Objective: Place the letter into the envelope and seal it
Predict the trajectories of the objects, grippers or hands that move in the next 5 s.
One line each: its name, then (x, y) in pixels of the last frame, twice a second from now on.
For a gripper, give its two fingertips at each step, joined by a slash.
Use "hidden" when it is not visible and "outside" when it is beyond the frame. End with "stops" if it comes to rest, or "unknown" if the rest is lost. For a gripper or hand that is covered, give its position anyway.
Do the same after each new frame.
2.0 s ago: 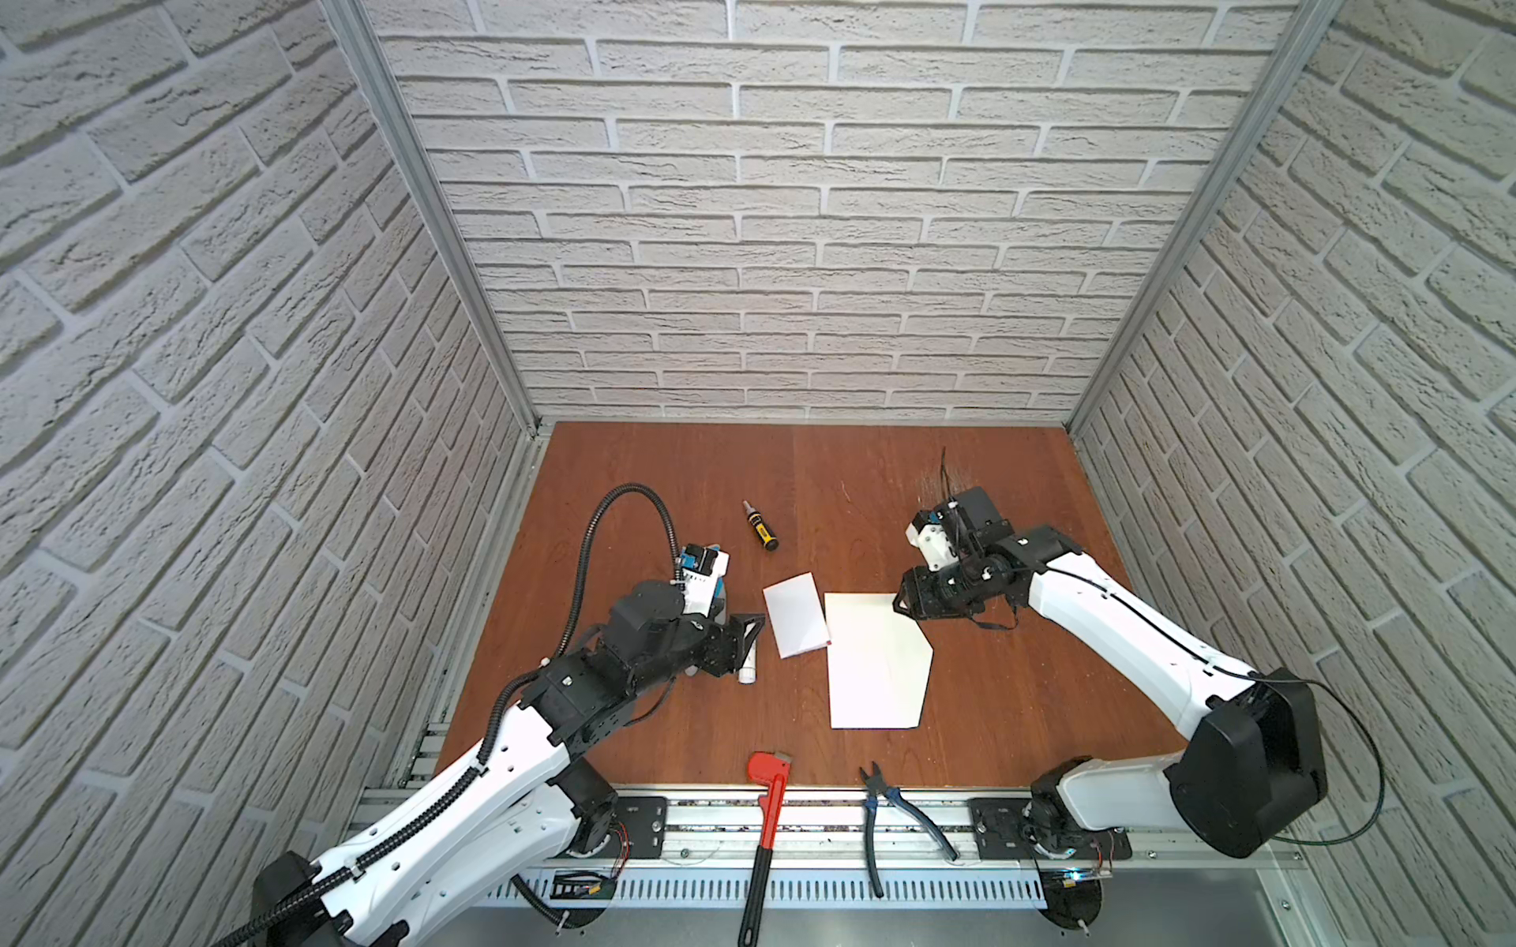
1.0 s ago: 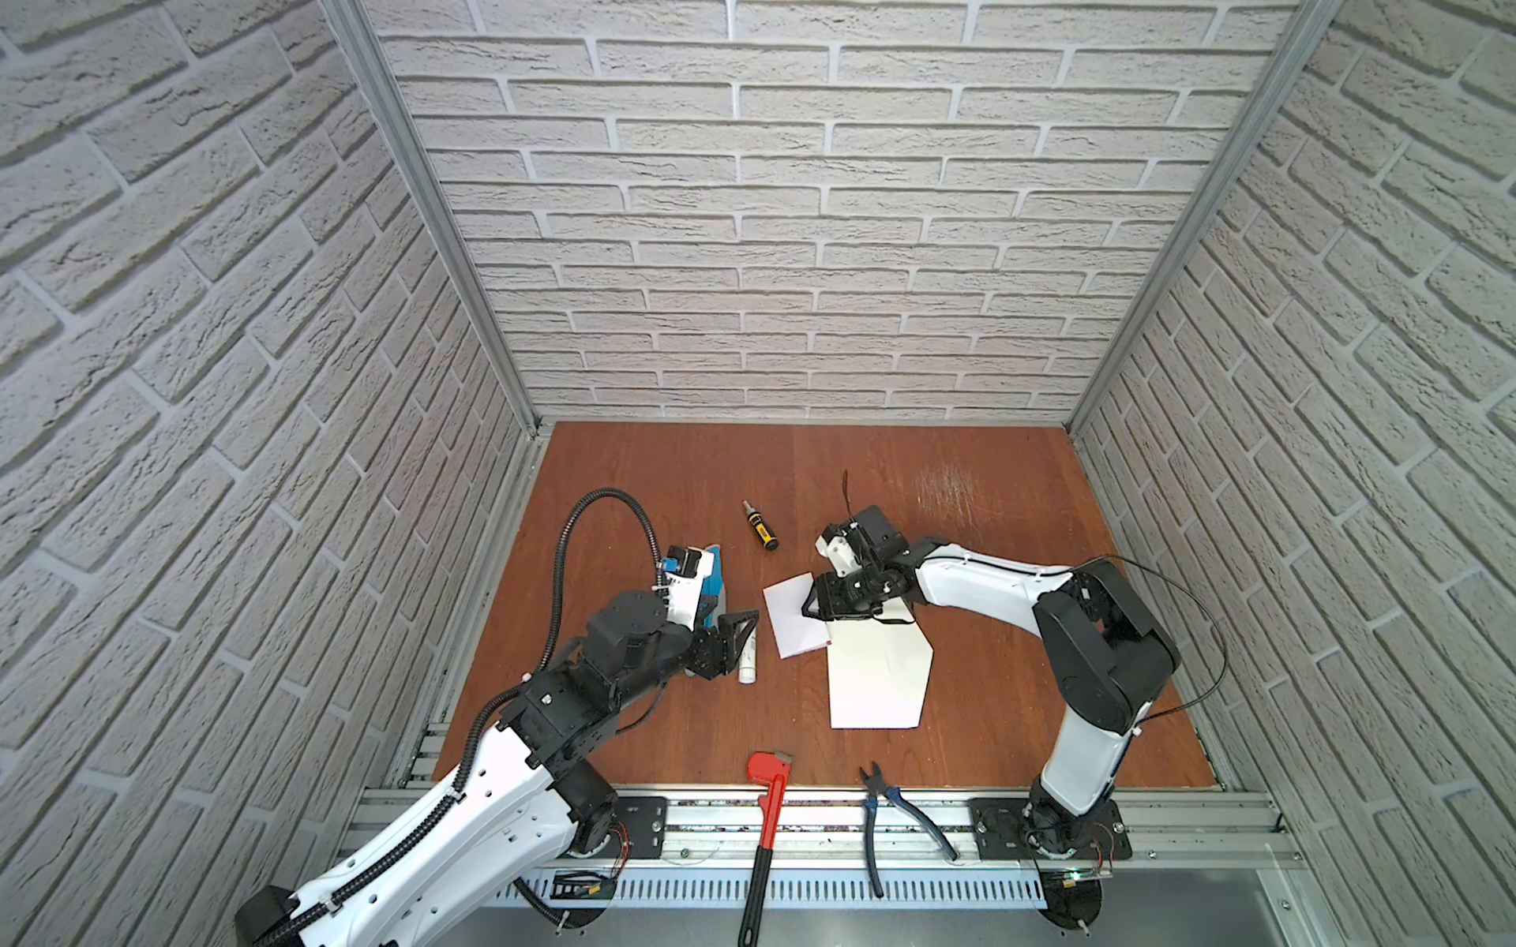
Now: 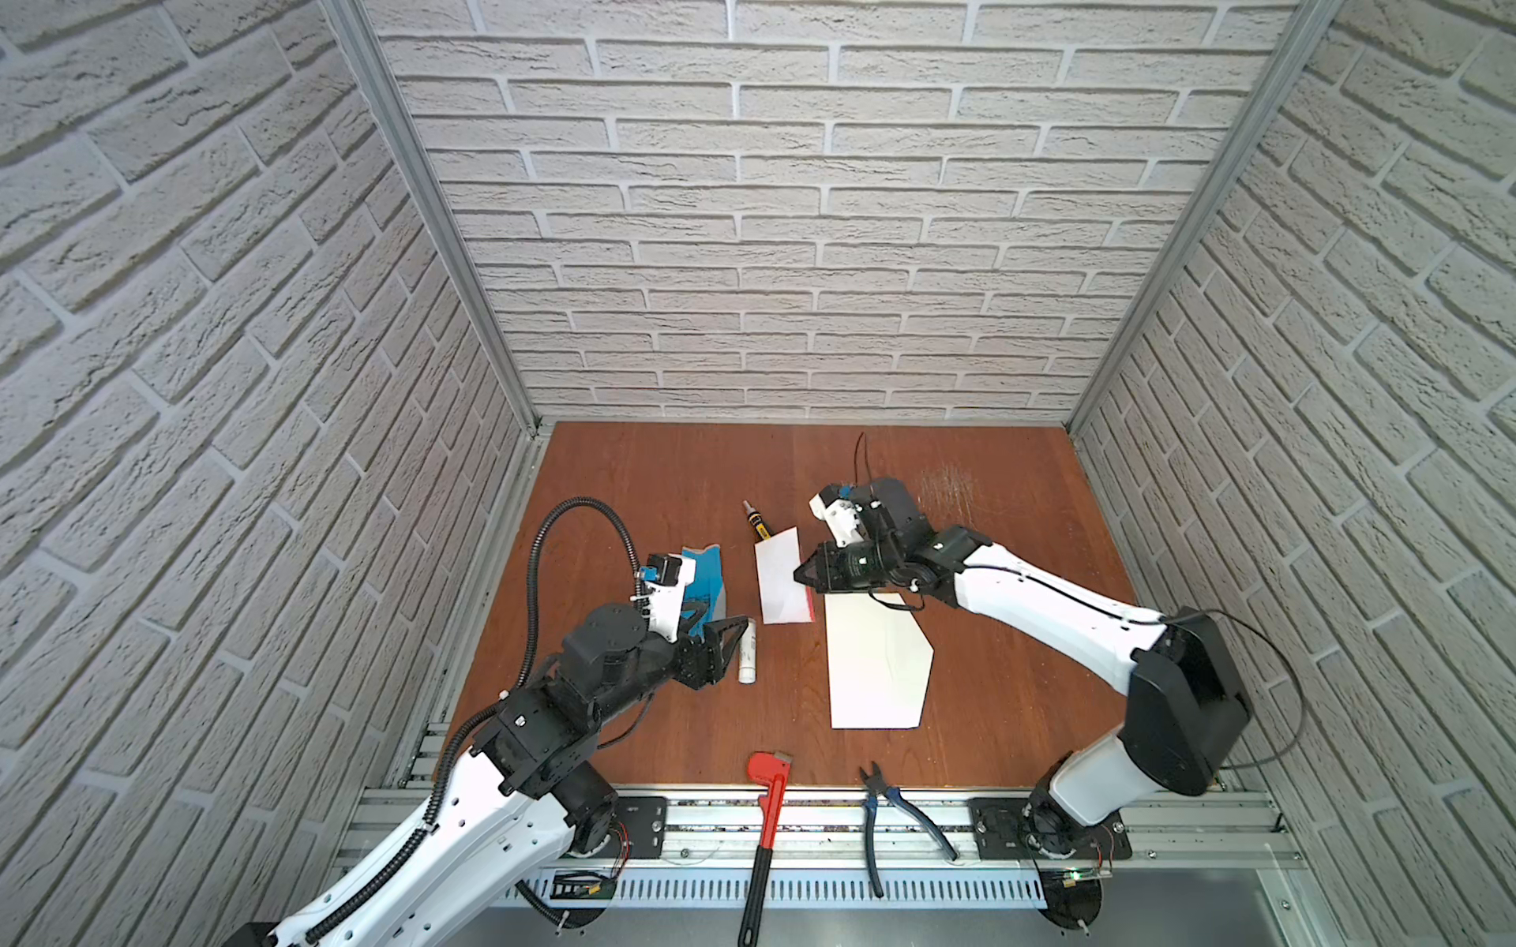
white folded letter: (782, 575) (801, 580) (821, 584) (834, 587) (828, 585) (829, 582) (827, 590) (835, 586) stops
left gripper: (749, 618)/(744, 630) (771, 603)/(767, 614) (794, 587)/(791, 598) (817, 571)/(815, 580) (826, 562)/(826, 568) stops
right gripper: (796, 573)/(796, 578) (816, 580)/(816, 584) (837, 586)/(837, 591) (850, 592)/(850, 597) (849, 588)/(849, 593) (853, 590)/(853, 594) (846, 592)/(848, 604) stops

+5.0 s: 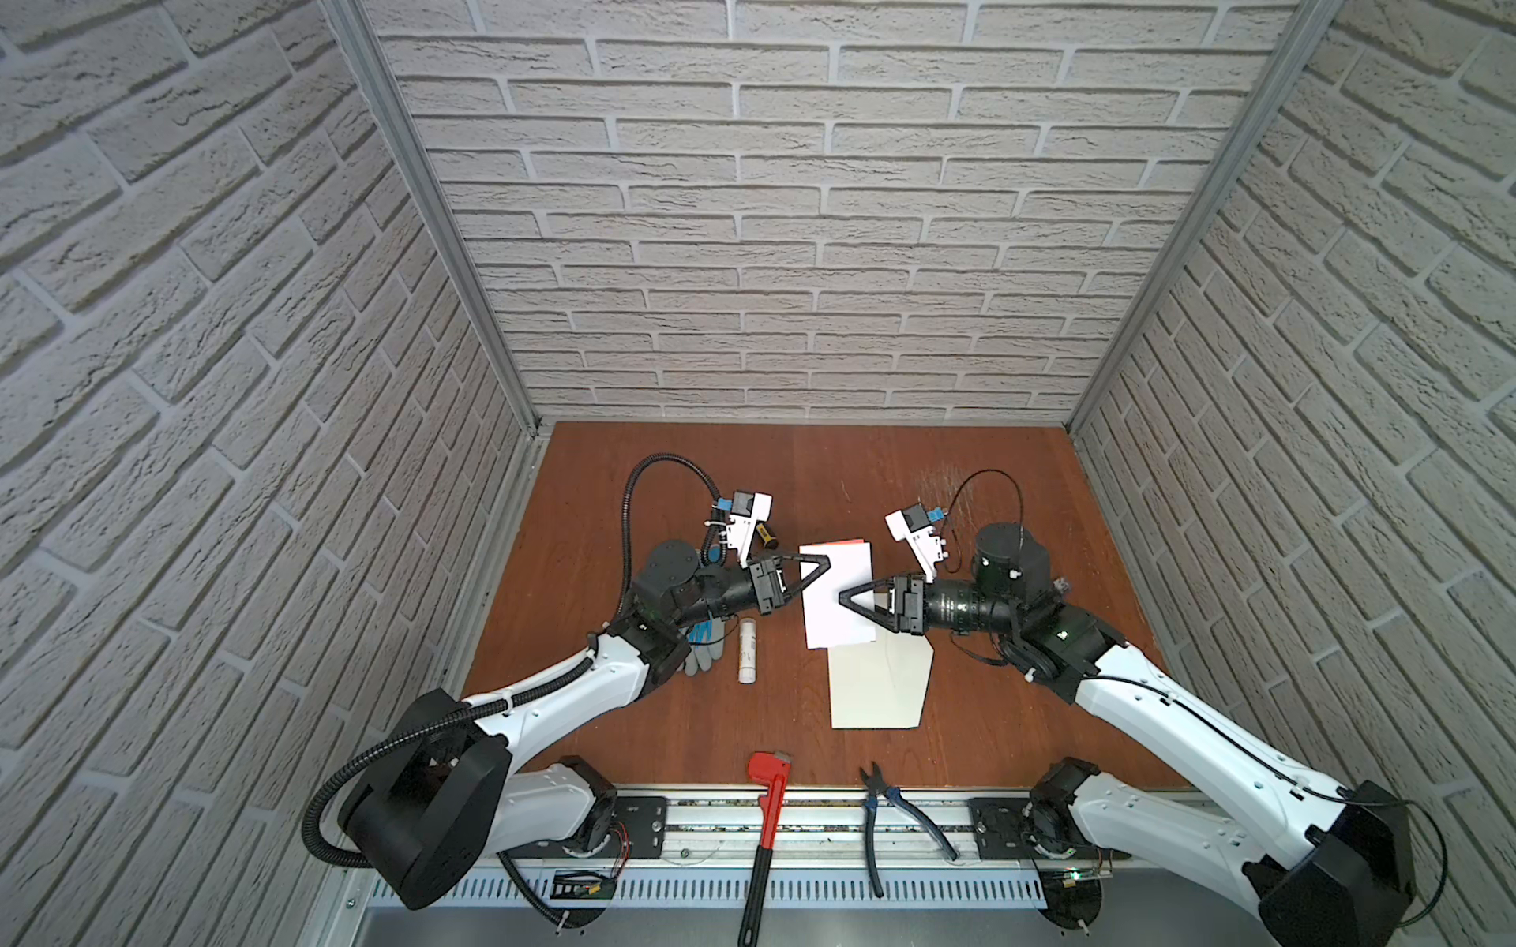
white folded letter: (838, 594) (838, 596) (845, 597) (863, 598) (894, 608) (930, 628) (942, 639) (938, 639) (922, 633) (919, 636) (919, 646)
left gripper: (829, 559)/(829, 563) (831, 559)/(831, 563) (832, 561)/(832, 567) (826, 563)/(824, 574) (808, 581)/(805, 596) (781, 614)/(777, 628) (784, 619)/(779, 634) (810, 613)/(806, 630) (834, 616)/(831, 630) stops
right gripper: (838, 594)/(838, 599) (835, 590)/(835, 597) (831, 588)/(831, 595) (850, 590)/(850, 596) (882, 601)/(882, 606) (918, 620)/(918, 625) (931, 630)/(931, 635) (928, 632)/(928, 636) (912, 626)/(912, 631) (910, 629)/(910, 634) (912, 641)/(913, 646)

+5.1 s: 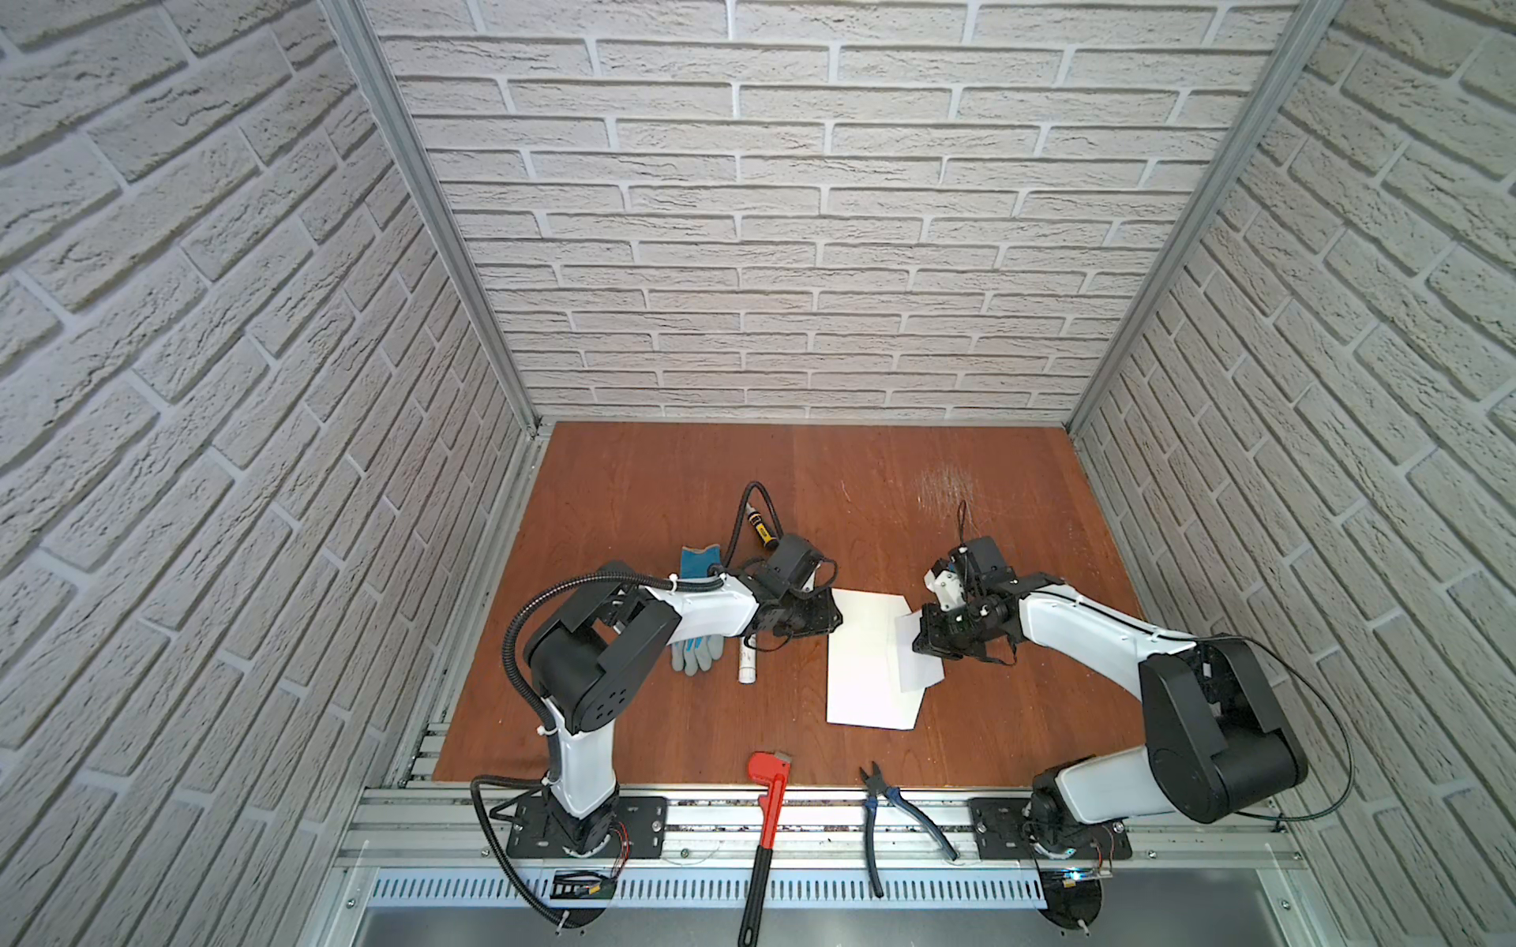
right gripper: (912, 644)/(914, 649) (910, 644)/(913, 649) (904, 644)/(906, 649) (894, 644)/(897, 649) (897, 642)/(900, 649) (891, 646)/(893, 653) (862, 639)/(867, 646) (867, 639)/(872, 646) (855, 637)/(860, 644) (853, 637)/(857, 646) (864, 641)/(871, 650)

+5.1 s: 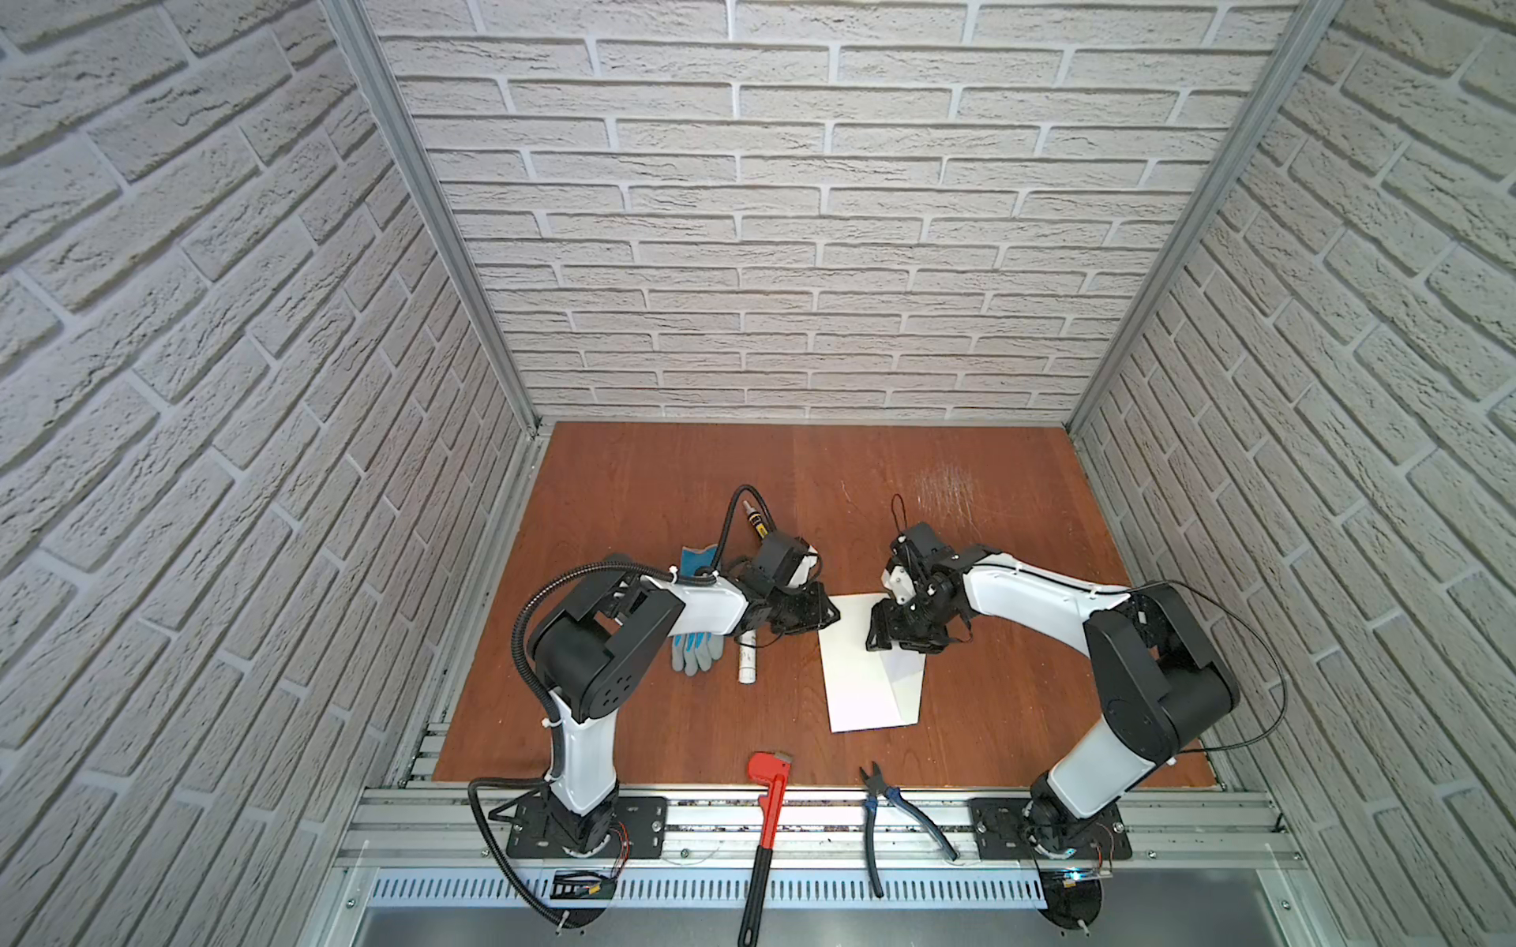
white folded letter: (900, 646) (900, 646) (898, 646) (895, 646) (895, 646) (890, 646) (882, 646) (875, 646) (867, 646) hidden hidden
right gripper: (867, 642)/(874, 651) (884, 644)/(891, 653) (876, 646)/(884, 653) (873, 646)/(880, 653) (870, 646)/(877, 653) (862, 645)/(869, 652) (850, 643)/(857, 650) (840, 640)/(847, 647) (832, 638)/(839, 646) (840, 632)/(847, 642) (858, 624)/(866, 634)

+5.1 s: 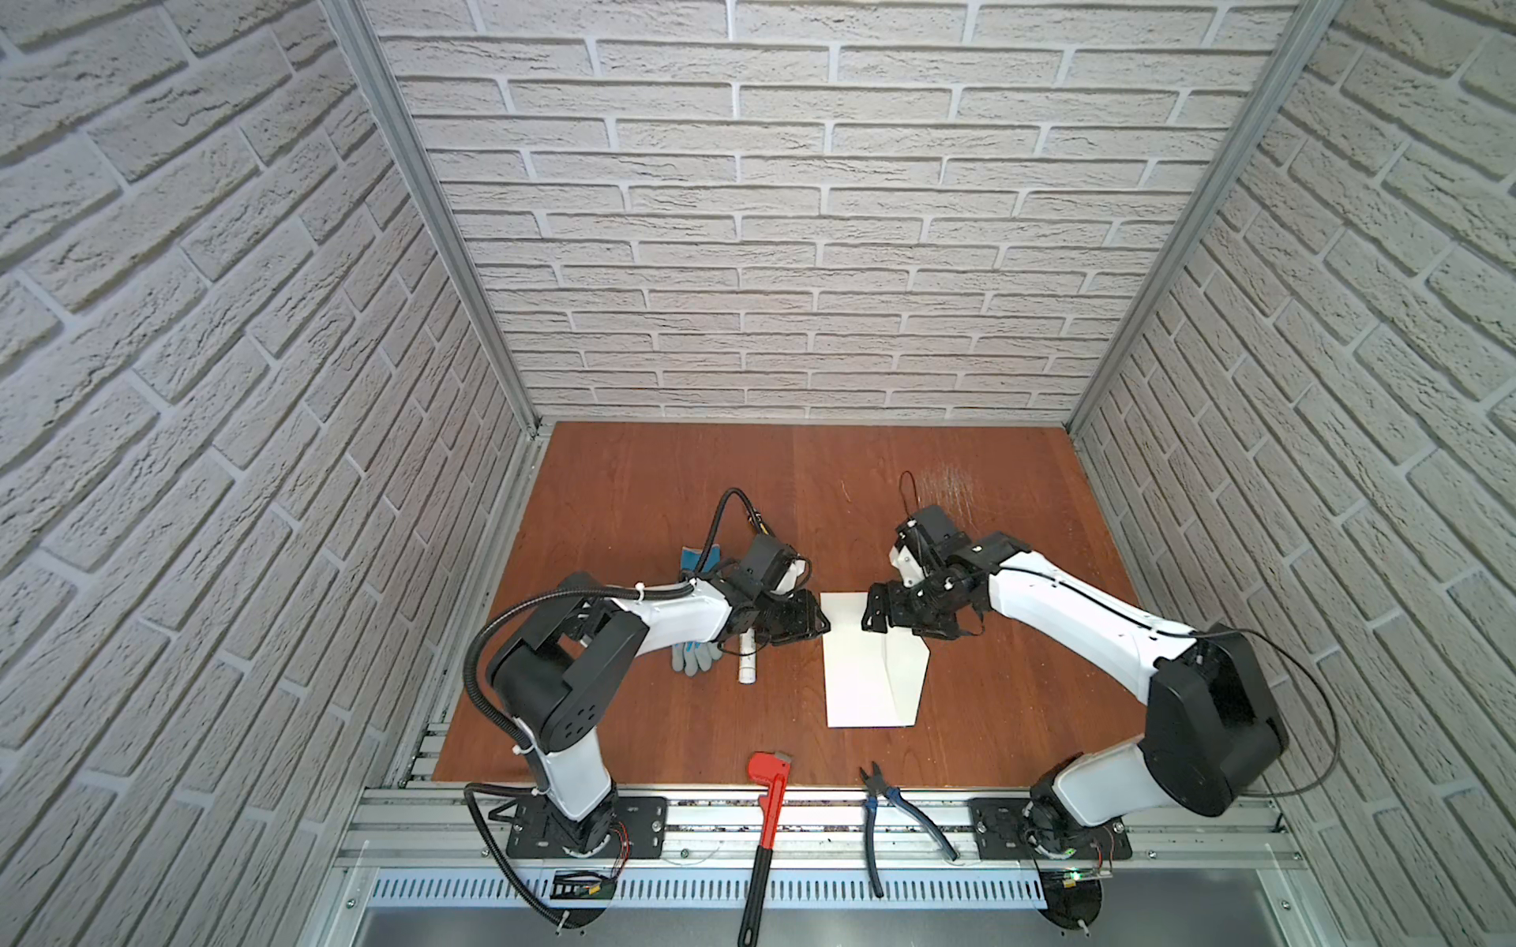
left gripper: (831, 623)/(829, 630) (793, 590)/(788, 602) (743, 630)/(739, 644) (740, 630)/(735, 645) (745, 634)/(733, 644) (772, 640)/(739, 641) (771, 651)/(729, 652) (766, 656)/(734, 656) (761, 655)/(737, 654) (760, 653)/(737, 651) (774, 647)/(751, 643)
right gripper: (862, 623)/(869, 632) (892, 624)/(899, 635) (882, 648)/(889, 657) (859, 641)/(866, 651) (870, 624)/(877, 637) (891, 604)/(898, 620) (888, 615)/(895, 630) (883, 618)/(890, 634) (878, 619)/(885, 634) (876, 616)/(883, 630) (882, 591)/(889, 605)

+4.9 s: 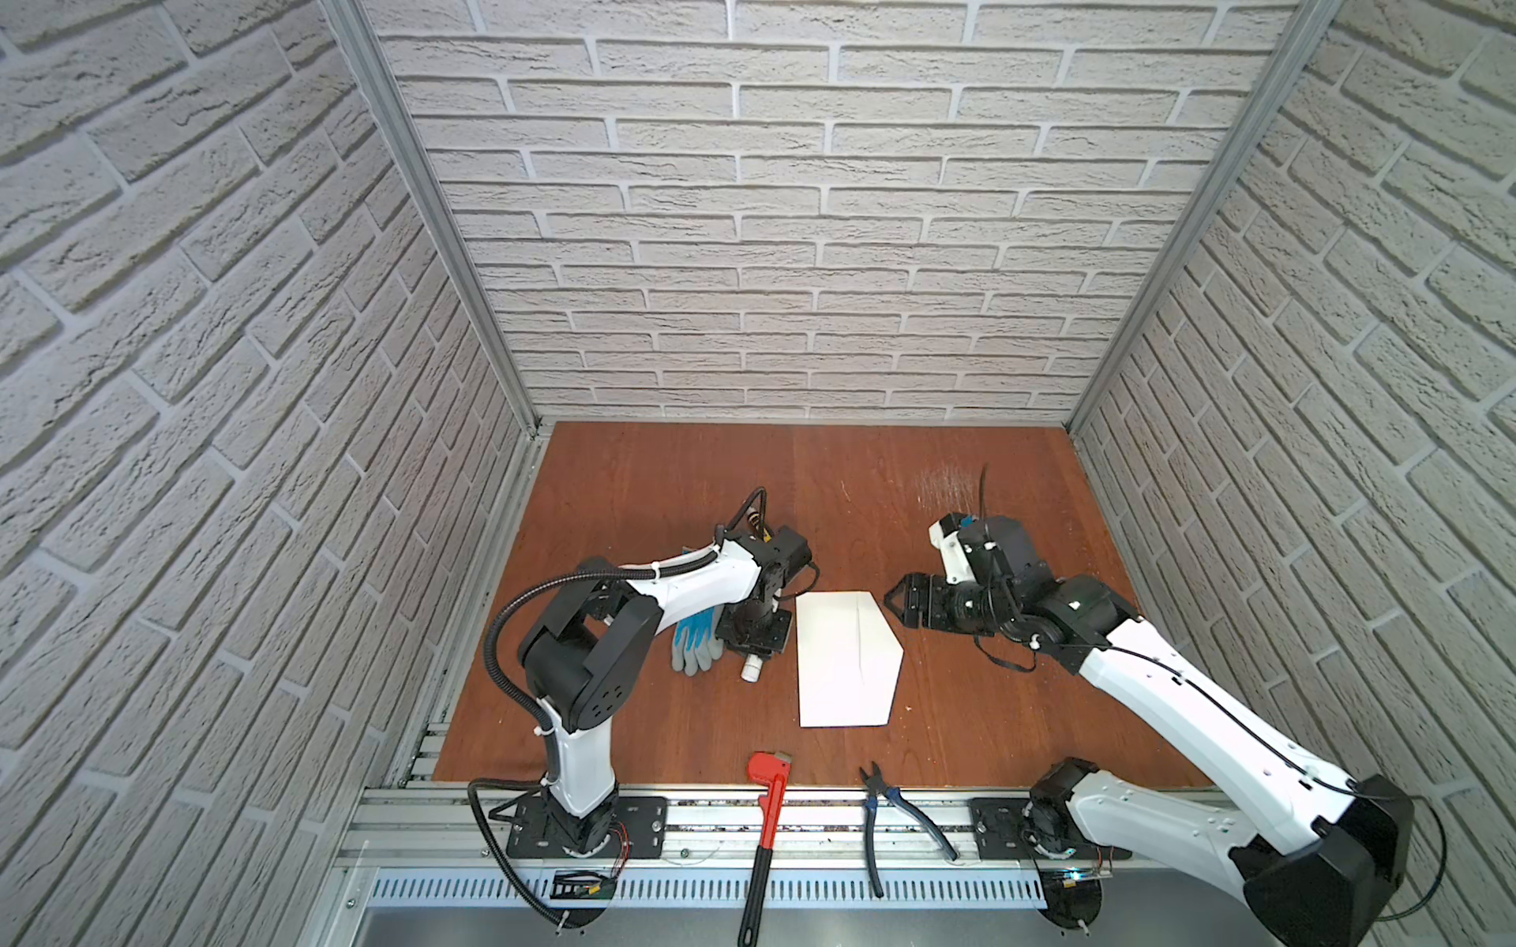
white glue stick: (758, 651) (780, 619) (802, 588) (824, 556) (832, 556) (838, 557) stops
left gripper: (770, 653)/(746, 649) (791, 623)/(771, 622) (812, 592)/(795, 595) (834, 561)/(820, 568) (844, 559)/(829, 567) (849, 561)/(835, 567) stops
right gripper: (884, 597)/(891, 611) (876, 567)/(882, 581) (868, 537)/(873, 551) (860, 507)/(865, 521) (842, 518)/(850, 532) stops

